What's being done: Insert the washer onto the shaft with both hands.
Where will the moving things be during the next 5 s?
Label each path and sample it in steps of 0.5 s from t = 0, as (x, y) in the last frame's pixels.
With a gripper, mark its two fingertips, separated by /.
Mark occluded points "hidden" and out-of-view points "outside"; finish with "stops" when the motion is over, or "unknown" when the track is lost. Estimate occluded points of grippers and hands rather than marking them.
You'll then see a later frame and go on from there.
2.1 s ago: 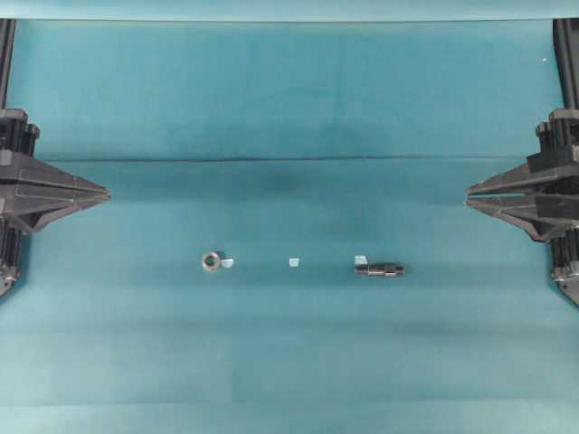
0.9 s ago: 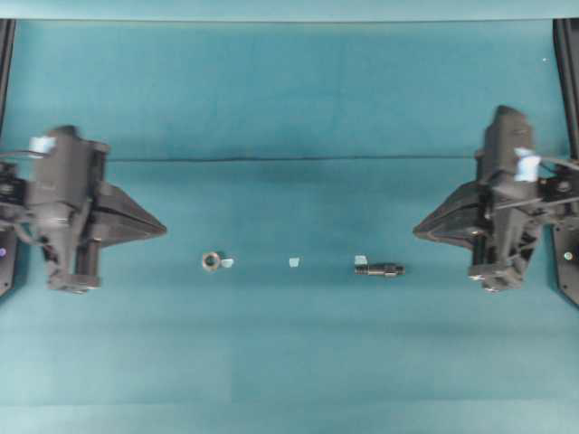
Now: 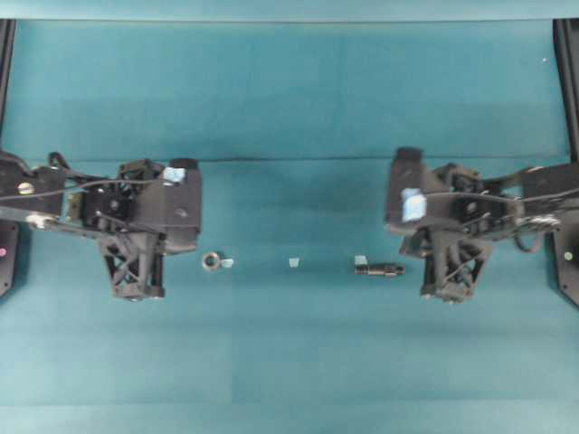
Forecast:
robot's left gripper: (199, 247)/(199, 248) (206, 260)/(206, 261) (208, 261)/(208, 262) (213, 238)/(211, 286) (216, 238)/(214, 291) (218, 235)/(217, 287) stops
robot's right gripper: (405, 251)/(405, 251) (393, 260)/(393, 260) (392, 262)/(392, 260) (392, 289)/(393, 233) (385, 291)/(387, 232) (389, 293)/(391, 236) (389, 295)/(391, 238) (388, 297)/(389, 241) (389, 297)/(390, 241) (390, 298)/(391, 242) (390, 293)/(393, 237)

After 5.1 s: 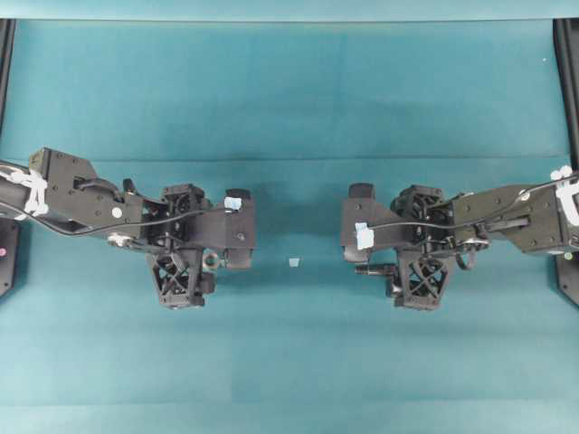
metal washer: (211, 261) (211, 261) (211, 261) (211, 261) (211, 260) (211, 259) (211, 259) (211, 259) (210, 257) (222, 255) (236, 254)
dark metal shaft: (379, 269) (379, 269) (379, 269) (379, 269) (379, 269) (379, 269) (379, 269) (379, 269) (377, 266) (371, 264) (365, 264)
robot's left gripper: (220, 236)/(220, 286) (220, 236)/(220, 286) (220, 237)/(220, 286) (220, 236)/(220, 286) (220, 251)/(220, 271) (220, 252)/(220, 272) (220, 252)/(220, 272) (220, 252)/(219, 272) (221, 249)/(221, 270) (230, 248)/(230, 269) (243, 244)/(243, 266)
robot's right gripper: (391, 291)/(393, 236) (392, 296)/(393, 241) (392, 300)/(392, 244) (391, 298)/(392, 247) (391, 283)/(392, 258) (391, 274)/(391, 269) (391, 274)/(391, 269) (390, 274)/(390, 269) (388, 271)/(388, 267) (379, 269)/(379, 264) (377, 268)/(377, 263)

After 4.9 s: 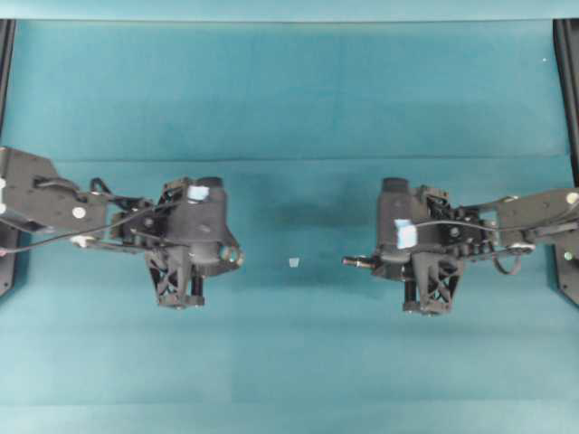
metal washer: (233, 255) (249, 250) (255, 251) (264, 251) (276, 252) (283, 255) (291, 258) (296, 259) (299, 261) (303, 261) (305, 261)
dark metal shaft: (365, 263) (361, 267) (353, 268) (344, 268) (336, 268) (335, 268) (333, 268) (330, 267) (326, 265) stops
robot's left gripper: (241, 246)/(241, 267) (253, 239)/(253, 261) (259, 237)/(259, 259) (270, 239)/(270, 261) (281, 239)/(281, 262) (286, 244)/(286, 267) (297, 245)/(298, 267) (301, 248)/(301, 271) (304, 250)/(304, 272) (308, 249)/(308, 272) (309, 250)/(309, 273)
robot's right gripper: (379, 268)/(379, 263) (373, 268)/(373, 263) (364, 274)/(364, 269) (356, 274)/(356, 269) (347, 274)/(347, 269) (345, 275)/(345, 269) (345, 275)/(345, 270) (341, 273)/(341, 268) (337, 270)/(337, 265) stops

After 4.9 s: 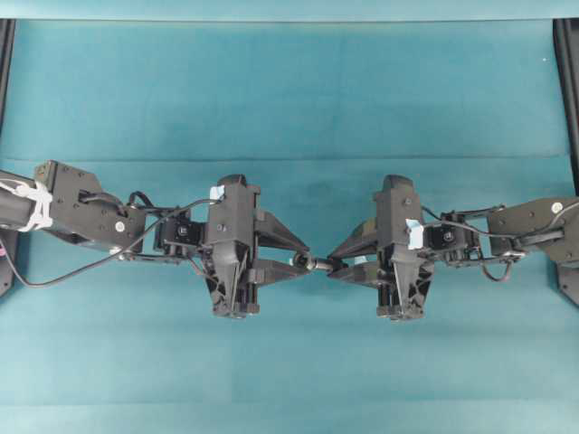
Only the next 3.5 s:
metal washer: (304, 261) (307, 261) (319, 262) (322, 263) (322, 263) (322, 262) (326, 266) (327, 269)
robot's left gripper: (309, 249)/(309, 272) (311, 250)/(311, 273) (322, 251)/(322, 273) (324, 254)/(324, 276) (324, 254)/(325, 277) (327, 241)/(328, 295) (321, 240)/(322, 294) (283, 231)/(283, 286)

